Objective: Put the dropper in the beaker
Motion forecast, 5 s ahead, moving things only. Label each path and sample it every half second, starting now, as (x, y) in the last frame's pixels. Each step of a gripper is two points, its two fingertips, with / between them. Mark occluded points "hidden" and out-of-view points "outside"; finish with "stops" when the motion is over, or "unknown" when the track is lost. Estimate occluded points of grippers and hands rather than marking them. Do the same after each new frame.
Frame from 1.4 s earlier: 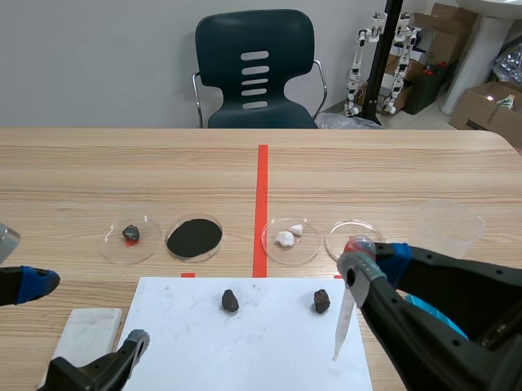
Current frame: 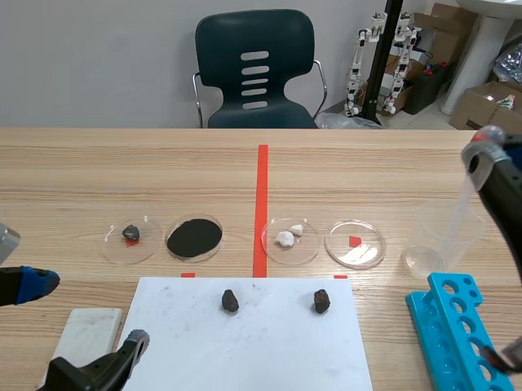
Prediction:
clear plastic dropper with red band: (469, 184) (470, 172) (471, 160) (456, 182) (449, 201) (440, 216) (434, 216) (428, 217) stops
right gripper: (474, 147)/(493, 140) (478, 135)/(495, 130) (481, 123)/(497, 120) (465, 149)/(478, 147) (458, 169)/(470, 168) (445, 187)/(457, 184) (431, 178)/(469, 159) (417, 169)/(482, 134) (407, 202)/(471, 159) stops

